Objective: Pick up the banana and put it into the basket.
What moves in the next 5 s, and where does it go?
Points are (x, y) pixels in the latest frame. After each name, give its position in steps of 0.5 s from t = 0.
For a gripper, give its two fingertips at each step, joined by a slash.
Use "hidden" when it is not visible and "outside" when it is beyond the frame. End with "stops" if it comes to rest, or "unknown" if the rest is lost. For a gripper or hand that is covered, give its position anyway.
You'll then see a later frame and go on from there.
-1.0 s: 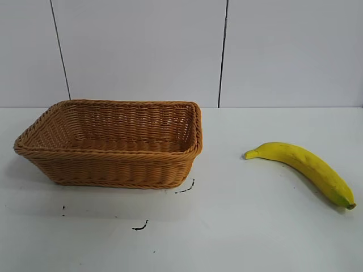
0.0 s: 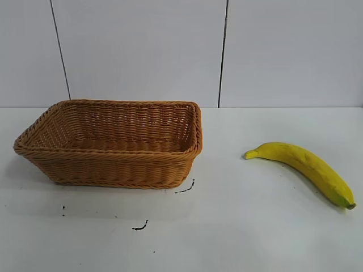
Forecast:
yellow banana: (306, 167) (306, 167) (306, 167) (306, 167) (306, 167) (306, 167) (307, 149) (302, 73) (242, 51) (136, 72) (115, 109)
robot's right gripper: outside outside (318, 76)/(349, 69) (306, 104)/(335, 97) (296, 152)/(322, 145) (291, 172)/(315, 166) (301, 157)/(313, 154) (298, 77)/(311, 75) (232, 57)/(243, 53) (129, 79)/(137, 70) (115, 118)/(122, 108)

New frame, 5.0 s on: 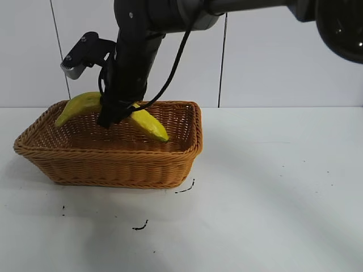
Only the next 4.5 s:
yellow banana: (114, 112) (114, 127) (113, 134) (112, 139) stops
robot's right gripper: (114, 120)/(121, 109) (113, 132)/(121, 119) (110, 107)/(134, 92) (182, 85)/(208, 81) (277, 79)/(305, 77) (294, 82)/(322, 81) (347, 50)/outside outside outside outside

